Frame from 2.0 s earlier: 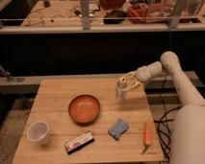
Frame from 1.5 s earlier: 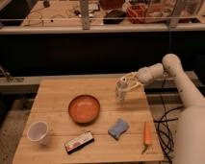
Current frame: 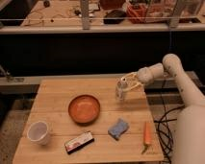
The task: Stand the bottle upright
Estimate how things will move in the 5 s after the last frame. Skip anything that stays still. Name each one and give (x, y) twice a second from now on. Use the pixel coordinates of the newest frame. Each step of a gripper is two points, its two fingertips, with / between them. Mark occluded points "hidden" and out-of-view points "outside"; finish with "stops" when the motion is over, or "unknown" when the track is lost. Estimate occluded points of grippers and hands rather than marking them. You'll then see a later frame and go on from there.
clear plastic bottle: (122, 89) (121, 90) (121, 92) (120, 93) (120, 94) (119, 95) (119, 96) (119, 97) (119, 97) stops
robot gripper: (118, 81)/(122, 91) (118, 82)/(122, 92) (118, 82)/(122, 92) (118, 83)/(122, 93) (118, 83)/(122, 93) (118, 84)/(121, 94) (118, 85)/(121, 95) (118, 86)/(121, 96) (118, 86)/(121, 96) (118, 87)/(121, 97) (118, 88)/(121, 98)

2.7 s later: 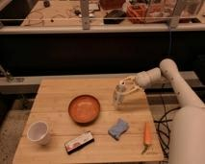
clear plastic bottle: (119, 95) (119, 96) (119, 97) (118, 98) (118, 98) (118, 99) (118, 100) (118, 101) (117, 101) stops
robot gripper: (119, 84)/(121, 94) (118, 85)/(121, 95) (118, 86)/(121, 96) (118, 87)/(121, 97) (118, 87)/(121, 98) (118, 88)/(121, 99) (118, 89)/(121, 99) (117, 90)/(121, 100) (117, 91)/(121, 101) (117, 91)/(121, 102) (117, 92)/(120, 103)

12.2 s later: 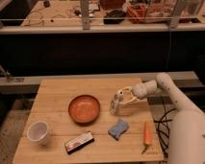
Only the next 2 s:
robot gripper: (117, 93)/(120, 104) (117, 93)/(120, 104) (117, 93)/(120, 104) (117, 91)/(122, 106) (116, 86)/(125, 108)

